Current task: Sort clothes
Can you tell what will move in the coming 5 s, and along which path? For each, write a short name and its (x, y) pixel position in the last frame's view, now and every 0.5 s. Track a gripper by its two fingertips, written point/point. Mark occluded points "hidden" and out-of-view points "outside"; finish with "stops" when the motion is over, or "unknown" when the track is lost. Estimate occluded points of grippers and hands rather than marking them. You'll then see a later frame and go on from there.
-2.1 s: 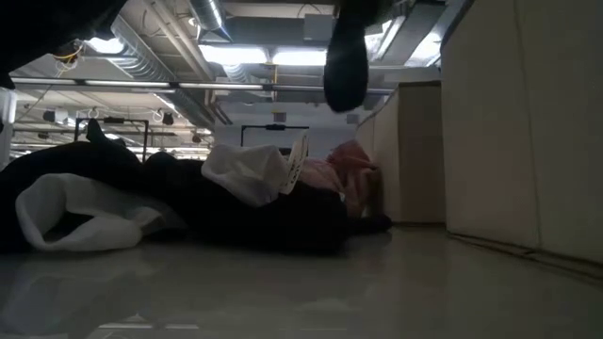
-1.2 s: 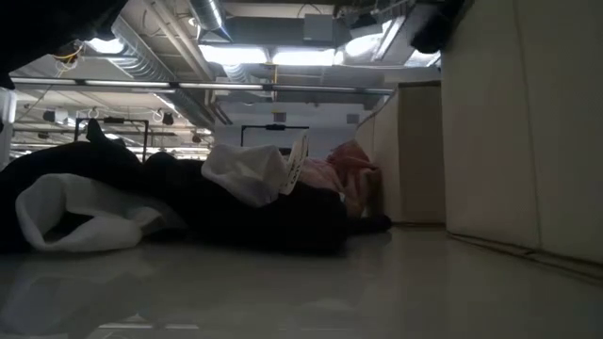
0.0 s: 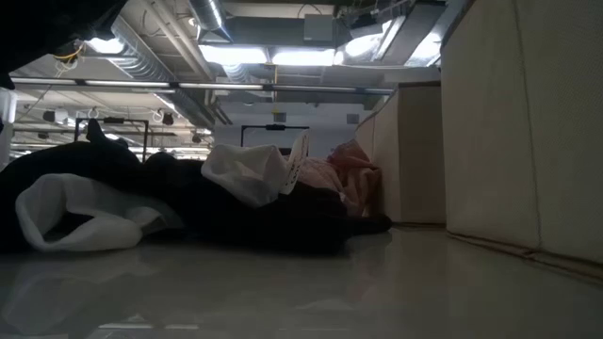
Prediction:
white sock: (251, 173) (251, 173) (251, 173) (251, 174) (252, 161) (293, 102) (385, 44) (428, 40) hidden hidden hidden
white sock: hidden hidden hidden hidden hidden (328, 176) (395, 186) (424, 213) stops
robot's left gripper: outside outside outside outside outside outside (146, 15)/(146, 15) (155, 61)/(155, 61) (154, 53)/(154, 53) (145, 12)/(145, 12) (141, 1)/(141, 1)
robot's right gripper: outside outside (206, 80)/(205, 72) (285, 100)/(258, 100) (269, 158)/(258, 153) (276, 12)/(276, 13) outside outside outside outside outside

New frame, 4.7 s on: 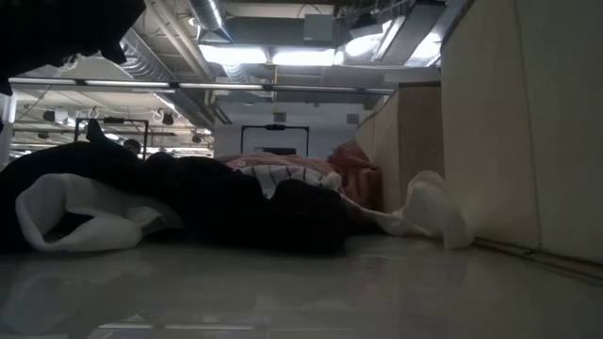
white sock: (424, 213) (424, 213) (424, 213) (424, 213) (424, 213) (416, 203) (393, 148) (366, 73) hidden hidden hidden
robot's left gripper: (143, 6)/(143, 6) outside outside outside outside outside outside outside (141, 3)/(141, 3) stops
robot's right gripper: outside outside (348, 49)/(333, 54) (381, 134)/(362, 134) (411, 192)/(387, 189) (398, 213)/(394, 212) (385, 138)/(384, 138) outside outside outside outside

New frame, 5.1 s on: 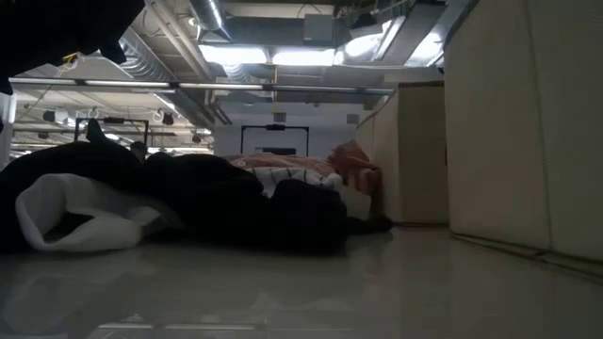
striped white sock: (300, 186) (300, 186) (300, 186) (300, 186) (300, 186) (300, 185) (300, 160) hidden hidden hidden hidden
robot's right gripper: outside outside/(564, 1) outside (300, 4)/(297, 7) (293, 131)/(288, 126) (301, 166)/(296, 160) (299, 164)/(298, 163) (335, 31)/(334, 31) outside outside (555, 3)/(551, 5)

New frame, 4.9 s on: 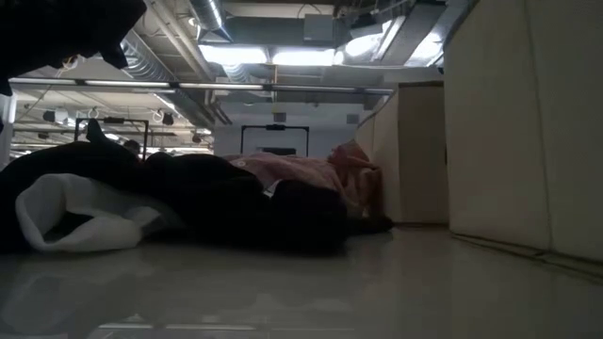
striped white sock: (279, 198) (279, 198) (279, 198) (279, 198) (279, 198) (279, 198) (279, 199) (279, 200) (287, 173) (322, 96) (351, 38)
robot's right gripper: outside/(552, 0) (572, 3)/(548, 16) (555, 4)/(519, 27) outside (311, 24)/(302, 28) (294, 152)/(291, 144) (288, 184)/(286, 175) (286, 180)/(285, 178) (289, 157)/(288, 156) (318, 61)/(317, 60) outside

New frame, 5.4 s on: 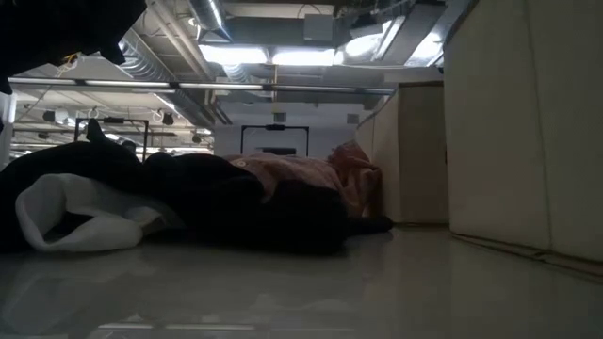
long white sock: (92, 214) (92, 214) (92, 214) (92, 214) (92, 214) (92, 214) (92, 214) (92, 214) (109, 215) (136, 218) (138, 218)
robot's right gripper: outside outside (568, 43)/(550, 54) outside/(503, 15) outside outside (210, 102)/(192, 90) (214, 167)/(204, 143) (200, 160)/(187, 141) (242, 134)/(236, 101) (242, 125)/(223, 99)

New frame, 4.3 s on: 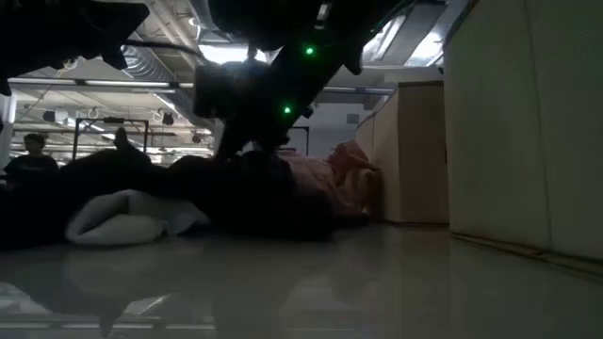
long white sock: (135, 218) (137, 218) (140, 218) (142, 218) (139, 218) (153, 210) (208, 165) (325, 78) hidden hidden hidden
robot's right gripper: (228, 183)/(222, 152) (236, 103)/(227, 71) (250, 164)/(221, 145) (206, 194)/(199, 177) (207, 216)/(205, 200) (218, 206)/(217, 205) (244, 101)/(243, 101) outside outside outside (567, 39)/(554, 44)

